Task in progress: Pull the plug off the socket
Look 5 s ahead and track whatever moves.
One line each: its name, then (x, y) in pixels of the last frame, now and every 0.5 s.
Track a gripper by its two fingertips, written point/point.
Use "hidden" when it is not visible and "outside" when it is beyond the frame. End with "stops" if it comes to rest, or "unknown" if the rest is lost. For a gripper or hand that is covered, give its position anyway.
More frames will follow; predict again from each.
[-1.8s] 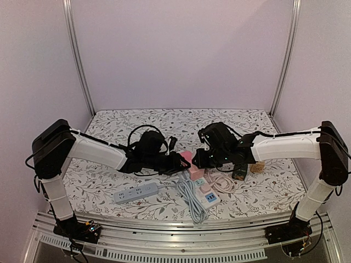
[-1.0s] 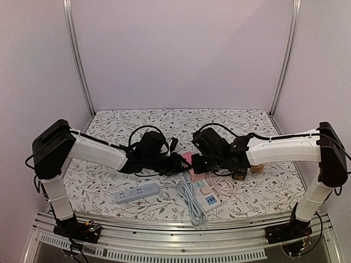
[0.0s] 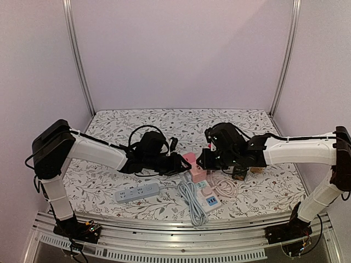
small white charger plug: hidden hidden (240, 152) (232, 157) (231, 159) (230, 159) (230, 158) hidden hidden hidden hidden
robot's left gripper: (184, 170)/(190, 168) (169, 166)/(183, 164) (143, 167)/(158, 164) (135, 170)/(150, 166) (132, 171)/(147, 166) (131, 170)/(146, 166) (132, 171)/(147, 166) (139, 176)/(153, 172) (147, 182)/(162, 178) stops
robot's right gripper: (197, 162)/(200, 163) (226, 142)/(229, 143) (238, 148)/(240, 149) (229, 154)/(232, 155) (228, 156)/(235, 159) (228, 155)/(238, 159) (233, 146)/(248, 151) (217, 160)/(236, 160) (194, 166)/(215, 163) (185, 168)/(207, 164) (185, 171)/(204, 165)

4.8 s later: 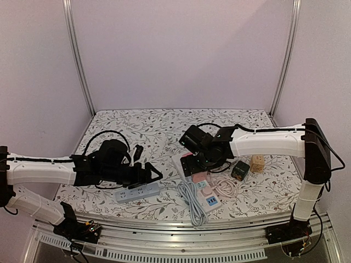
pink cube socket: (197, 171) (197, 171) (197, 171) (195, 172) (193, 174) (190, 176) (189, 177) stops
grey-blue plug: (186, 176) (186, 176) (186, 176) (184, 176) (182, 178) (179, 180) (178, 181) stops
white power strip with coloured sockets: (196, 182) (196, 182) (196, 182) (193, 182) (190, 185) (187, 187) (186, 188) stops
robot's left gripper: (148, 181)/(162, 177) (149, 182)/(163, 177) (154, 183)/(165, 179) (163, 182)/(173, 177) (168, 183)/(177, 179) (174, 183)/(179, 179) (175, 183)/(180, 179) (176, 182)/(180, 179) (176, 182)/(180, 178) (175, 182)/(179, 179) (173, 182)/(177, 179)
robot's right gripper: (185, 170)/(205, 165) (185, 170)/(203, 165) (187, 169)/(201, 166) (183, 169)/(196, 167) (177, 173)/(191, 171) stops

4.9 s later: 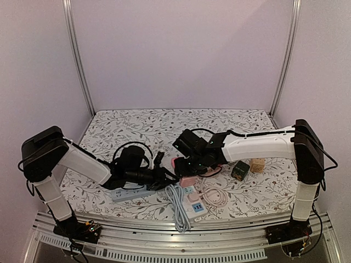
robot's left gripper: (174, 182)/(178, 179) (173, 182)/(177, 180) (172, 184)/(176, 181) (172, 182)/(176, 180) (172, 186)/(176, 184) (173, 181)/(177, 178) (173, 180)/(178, 178) (172, 189)/(181, 186) (172, 183)/(181, 182) (177, 186)/(186, 186) (180, 188)/(187, 188)

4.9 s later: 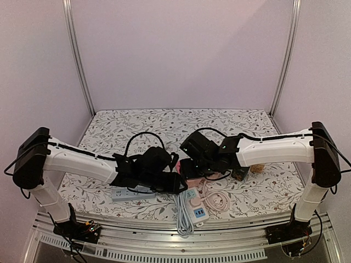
pink cube socket: (192, 178) (192, 178) (195, 167) (194, 158) (193, 154) (192, 154) (191, 156) (192, 157) (191, 156) (188, 154) (188, 153)
grey-blue plug: (182, 182) (182, 182) (182, 171) (182, 161) (180, 156) (179, 157) (178, 158) (180, 159) (180, 158) (177, 156) (177, 156)
grey-blue power strip: (134, 193) (135, 193) (138, 192) (140, 189) (141, 188) (141, 188) (141, 188) (142, 188) (142, 187) (140, 187) (139, 187)
robot's left gripper: (180, 188)/(187, 188) (180, 189)/(187, 188) (181, 182)/(187, 182) (166, 168)/(180, 169) (177, 172)/(188, 173) (184, 170)/(189, 170) (181, 170)/(186, 170) (171, 169)/(183, 168) (164, 165)/(177, 164) (176, 165)/(185, 164) (179, 166)/(183, 165)
robot's right gripper: (181, 171)/(195, 170) (182, 172)/(195, 170) (182, 163)/(197, 161) (185, 152)/(199, 150) (181, 146)/(194, 144) (180, 147)/(194, 145) (179, 147)/(192, 144) (182, 152)/(196, 147) (180, 148)/(194, 144) (176, 147)/(190, 143) (175, 146)/(190, 142)

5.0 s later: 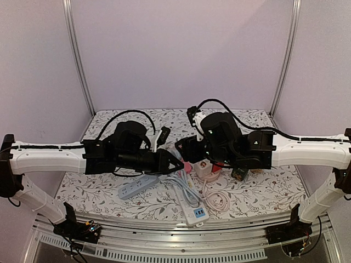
pink cube socket: (188, 153) (185, 156) (183, 156) (181, 154) (182, 161) (183, 164) (183, 164) (184, 163) (185, 164) (184, 160) (182, 165)
grey-blue plug: (177, 156) (174, 158) (171, 157) (168, 154) (170, 164) (171, 168) (171, 167) (172, 167) (173, 167) (172, 163) (170, 167)
grey-blue power strip: (139, 187) (138, 188) (137, 188) (134, 187) (134, 189) stops
robot's left gripper: (179, 166)/(183, 165) (179, 167)/(181, 166) (173, 169)/(174, 169) (170, 166)/(170, 166) (162, 164)/(172, 163) (166, 164)/(175, 161) (169, 168)/(174, 167) (172, 169)/(175, 168) (172, 169)/(175, 168) (171, 163)/(174, 162) (168, 168)/(171, 167)
robot's right gripper: (175, 146)/(190, 142) (174, 148)/(189, 143) (170, 150)/(184, 144) (171, 144)/(187, 141) (171, 152)/(186, 148) (170, 157)/(185, 152) (171, 157)/(185, 153) (171, 158)/(185, 154) (173, 157)/(187, 153) (174, 152)/(189, 149) (169, 160)/(182, 154)

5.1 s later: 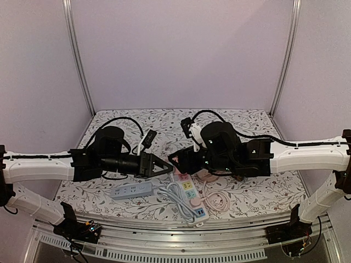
pink cube socket: (182, 165) (181, 161) (180, 164) (186, 161) (192, 158) (221, 149) (249, 150) (251, 151) (246, 150) (244, 153) (244, 154)
grey-blue plug: (169, 168) (168, 164) (165, 167) (158, 166) (152, 164) (134, 159) (118, 154) (112, 150) (113, 152) (115, 154) (116, 158)
grey-blue power strip: (132, 191) (131, 190) (129, 190) (125, 189) (121, 188) (108, 185) (94, 184) (86, 184) stops
robot's left gripper: (168, 168)/(171, 167) (166, 163)/(169, 162) (164, 168)/(167, 167) (162, 166)/(165, 165) (152, 167)/(156, 164) (133, 159)/(137, 156) (116, 155)/(120, 151) (110, 151)/(114, 147) (111, 152)/(115, 149) (111, 155)/(117, 149) (102, 155)/(116, 144)
robot's right gripper: (169, 159)/(182, 154) (171, 152)/(186, 151) (167, 161)/(181, 156) (173, 156)/(188, 153) (182, 150)/(198, 149) (215, 138)/(230, 137) (244, 140)/(257, 142) (244, 142)/(257, 145) (240, 143)/(251, 144) (238, 146)/(249, 147) (235, 145)/(254, 148)

